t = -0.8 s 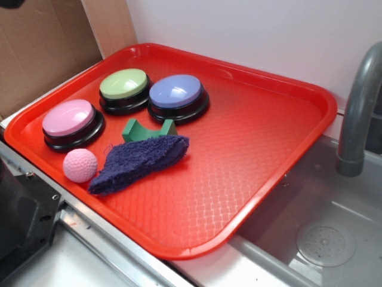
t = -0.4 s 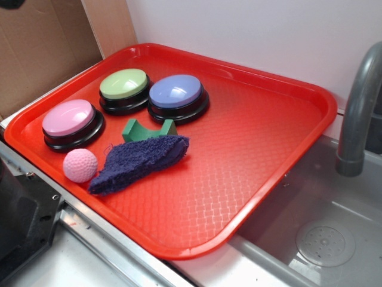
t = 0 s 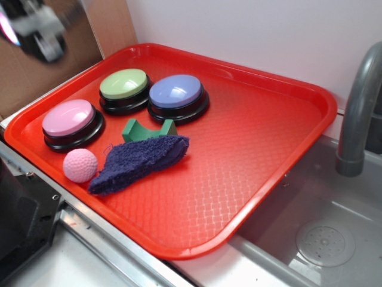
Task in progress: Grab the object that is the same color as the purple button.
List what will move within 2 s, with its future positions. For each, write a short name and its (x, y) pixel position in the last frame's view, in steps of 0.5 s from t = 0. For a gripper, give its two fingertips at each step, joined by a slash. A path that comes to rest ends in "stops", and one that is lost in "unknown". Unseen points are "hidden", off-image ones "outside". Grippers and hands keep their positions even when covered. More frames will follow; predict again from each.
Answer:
pink golf ball: (80, 166) (81, 166) (82, 166) (86, 167) (87, 169)
robot's right gripper: (31, 50)/(58, 64) (73, 128)/(98, 148) (99, 159)/(122, 183) (112, 168)/(132, 188) (114, 169)/(128, 182)

